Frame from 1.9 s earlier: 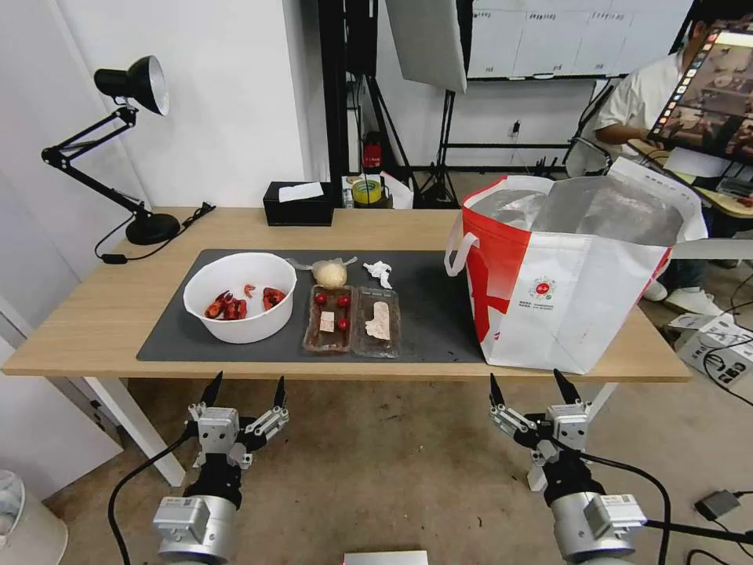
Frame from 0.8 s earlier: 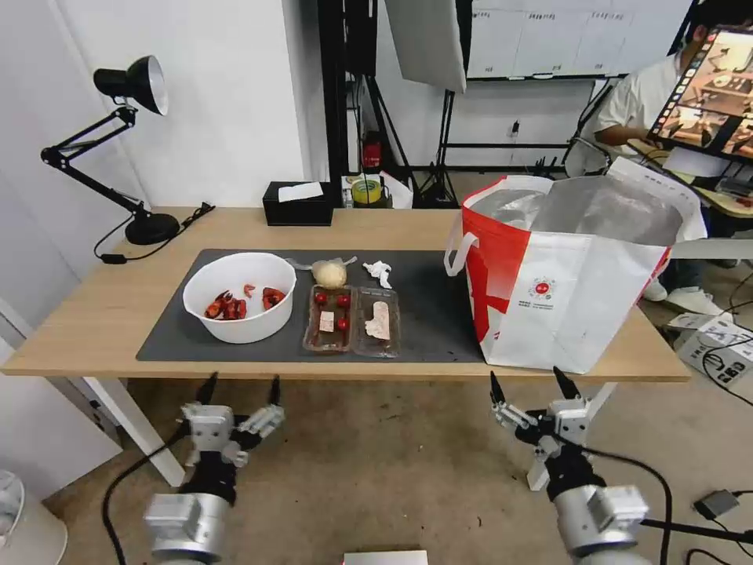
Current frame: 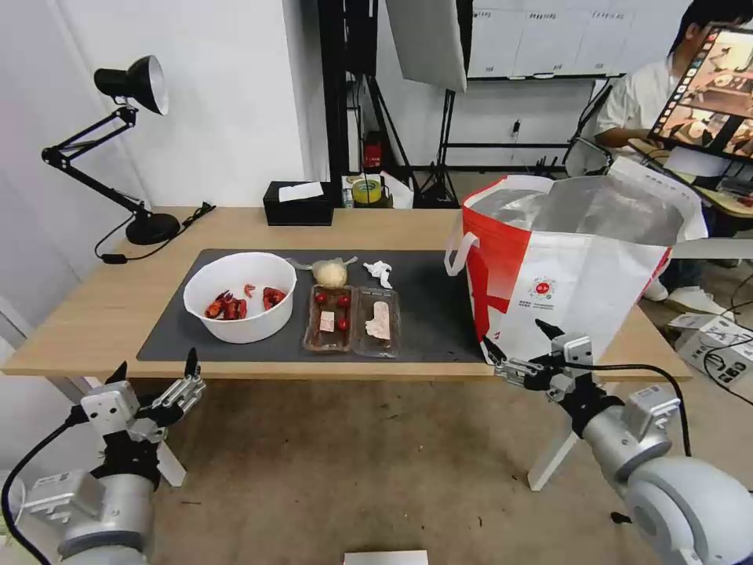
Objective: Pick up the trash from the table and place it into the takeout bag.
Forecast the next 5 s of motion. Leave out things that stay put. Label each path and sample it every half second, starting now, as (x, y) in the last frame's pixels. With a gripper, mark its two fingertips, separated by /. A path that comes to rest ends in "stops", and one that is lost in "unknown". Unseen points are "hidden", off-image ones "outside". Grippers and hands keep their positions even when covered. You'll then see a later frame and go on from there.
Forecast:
robot's left gripper: (120, 367)/(192, 350) (134, 371)/(204, 355) (145, 377)/(211, 362) (163, 386)/(227, 373) (165, 386)/(229, 374) (188, 379)/(248, 370) (184, 378)/(245, 369) (174, 382)/(235, 372) (173, 386)/(234, 376) (167, 390)/(229, 379) (160, 391)/(223, 380)
robot's right gripper: (540, 322)/(485, 338) (535, 328)/(483, 341) (525, 335)/(475, 350) (526, 340)/(477, 355) (516, 345)/(469, 358) (468, 350)/(436, 342) (412, 363)/(387, 342) (393, 358)/(368, 328) (379, 362)/(353, 328) (364, 365)/(339, 330) (361, 360)/(337, 325)

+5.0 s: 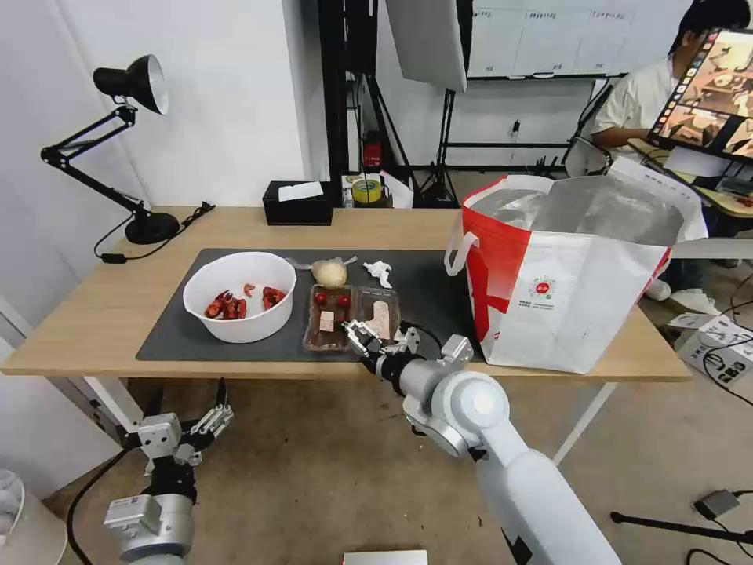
clear plastic clamshell box: (352, 321) (352, 321) (350, 319) (349, 318) (349, 318) (350, 316) (351, 314) (350, 312) (346, 308) (335, 311) (332, 314)
robot's left gripper: (160, 391)/(223, 380) (156, 392)/(220, 381) (149, 393)/(214, 381) (148, 393)/(213, 381) (144, 393)/(209, 380) (144, 393)/(209, 380) (143, 395)/(208, 382) (140, 396)/(206, 383) (136, 396)/(203, 383) (130, 397)/(198, 382) (127, 395)/(195, 381)
robot's right gripper: (361, 360)/(337, 325) (357, 363)/(333, 326) (358, 363)/(335, 326) (356, 359)/(332, 322) (354, 358)/(331, 321) (359, 354)/(338, 316) (367, 348)/(341, 315) (369, 338)/(338, 310) (376, 314)/(344, 288) (344, 310)/(312, 282) (329, 312)/(296, 282)

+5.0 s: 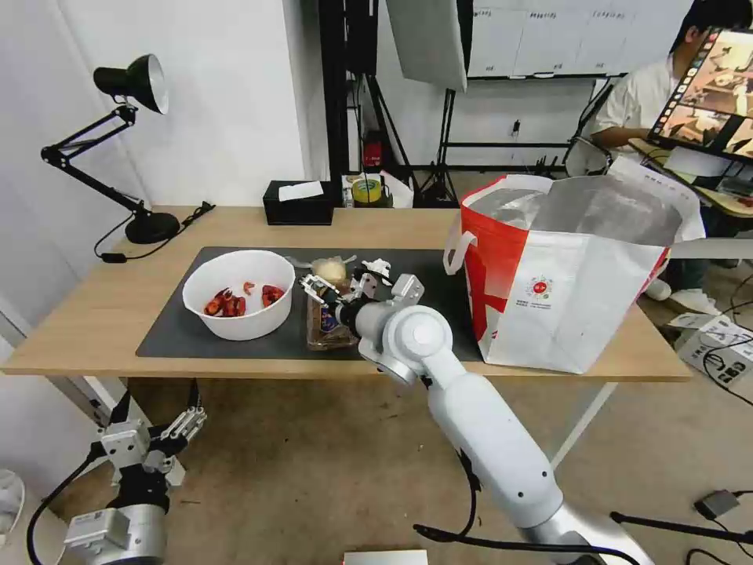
robot's left gripper: (127, 395)/(195, 381) (125, 391)/(193, 377) (126, 386)/(194, 372) (139, 381)/(204, 368) (158, 368)/(220, 357) (210, 365)/(263, 358) (230, 349)/(275, 340) (257, 348)/(288, 329) (267, 342)/(293, 322) (271, 338)/(296, 320) (280, 331)/(306, 314)
robot's right gripper: (329, 312)/(296, 282) (352, 257)/(320, 265) (335, 273)/(328, 277) (336, 283)/(335, 284) (334, 288)/(334, 289) stops

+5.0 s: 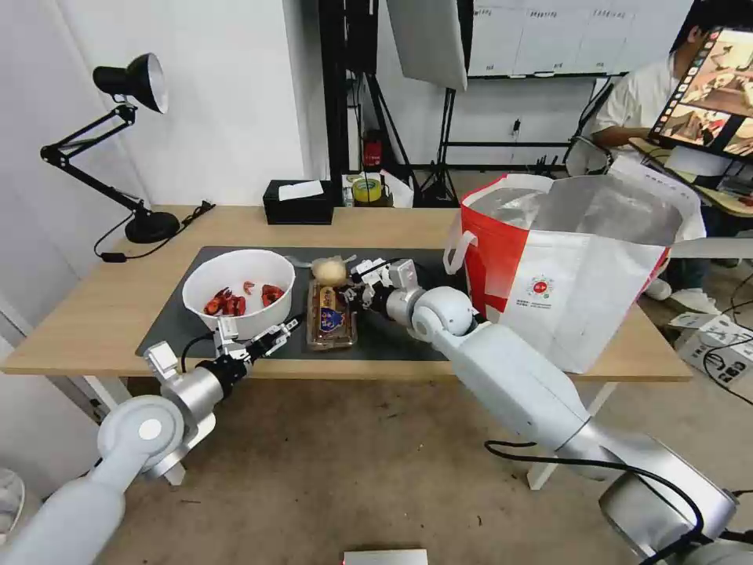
clear plastic clamshell box: (332, 314) (332, 314) (332, 314) (332, 314) (332, 314) (332, 314) (332, 314) (332, 314) (330, 314) (330, 307) (331, 296)
robot's left gripper: (280, 331)/(306, 314) (288, 334)/(315, 319) (291, 334)/(320, 320) (294, 336)/(323, 321) (295, 334)/(324, 318) (297, 333)/(326, 317) (301, 333)/(328, 318) (313, 331)/(325, 324) (317, 328)/(317, 328) (316, 325)/(316, 325) (318, 319)/(318, 319)
robot's right gripper: (336, 290)/(336, 290) (338, 291)/(337, 291) (340, 292)/(339, 292) (342, 294)/(342, 294) (341, 295)/(341, 295) (341, 296)/(341, 296) (342, 296)/(342, 297) (344, 296)/(344, 296) (343, 293)/(343, 293) (346, 285)/(346, 285) (367, 266)/(367, 266)

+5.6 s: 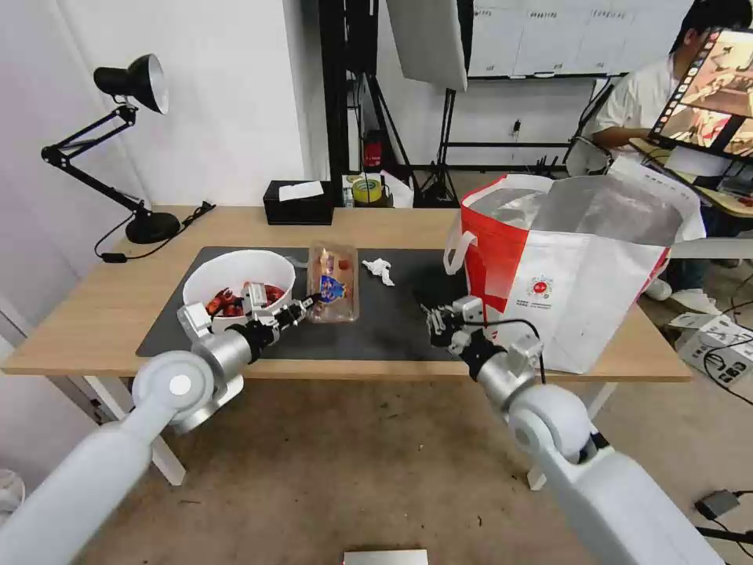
clear plastic clamshell box: (333, 282) (340, 208) (401, 146) (493, 125) (554, 149) (567, 182) (579, 198) hidden hidden hidden hidden
robot's left gripper: (319, 293)/(319, 293) (326, 224)/(326, 224) (378, 165)/(378, 165) (464, 144)/(464, 144) (536, 161)/(536, 161) (545, 194)/(545, 194) (552, 210)/(567, 211) (507, 185)/(553, 189) (417, 181)/(467, 193) (305, 223)/(354, 235) (230, 292)/(283, 297)
robot's right gripper: (417, 296)/(417, 296) (426, 324)/(426, 324) (458, 319)/(434, 327) (471, 327)/(421, 343) (472, 331)/(421, 348) (475, 336)/(424, 353) (475, 339)/(424, 356) (477, 340)/(425, 357) (488, 330)/(434, 349) (504, 316)/(446, 332) (529, 324)/(469, 334)

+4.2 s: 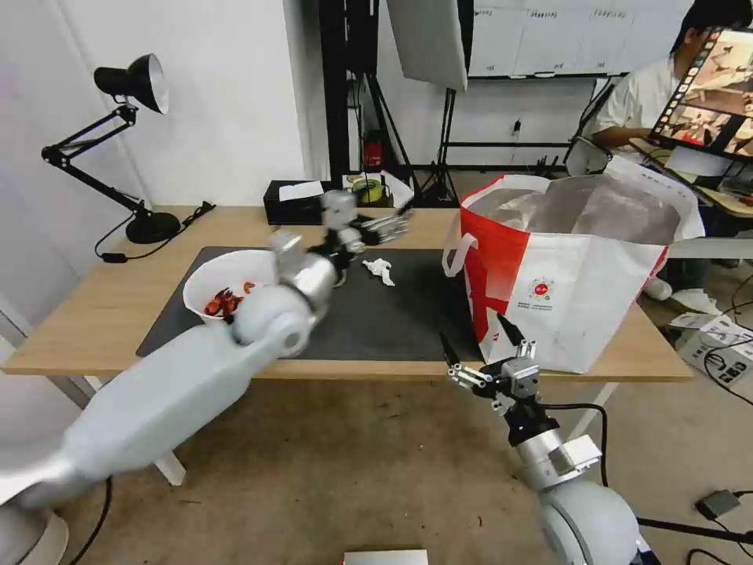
robot's left gripper: (373, 188)/(422, 199) (273, 242)/(322, 253) (197, 339)/(252, 341) (180, 367)/(236, 370) (184, 377)/(238, 379) (189, 376)/(243, 380) (189, 372)/(242, 378) (192, 376)/(246, 382) (190, 384)/(244, 390) (187, 384)/(242, 388) (185, 377)/(240, 381)
robot's right gripper: (498, 319)/(442, 338) (505, 318)/(447, 333) (540, 334)/(479, 342) (534, 367)/(476, 374) (530, 380)/(473, 388) (521, 375)/(464, 385) (488, 361)/(433, 375) (421, 304)/(373, 324) (399, 259)/(352, 269) (404, 251)/(360, 255) (405, 256)/(364, 258)

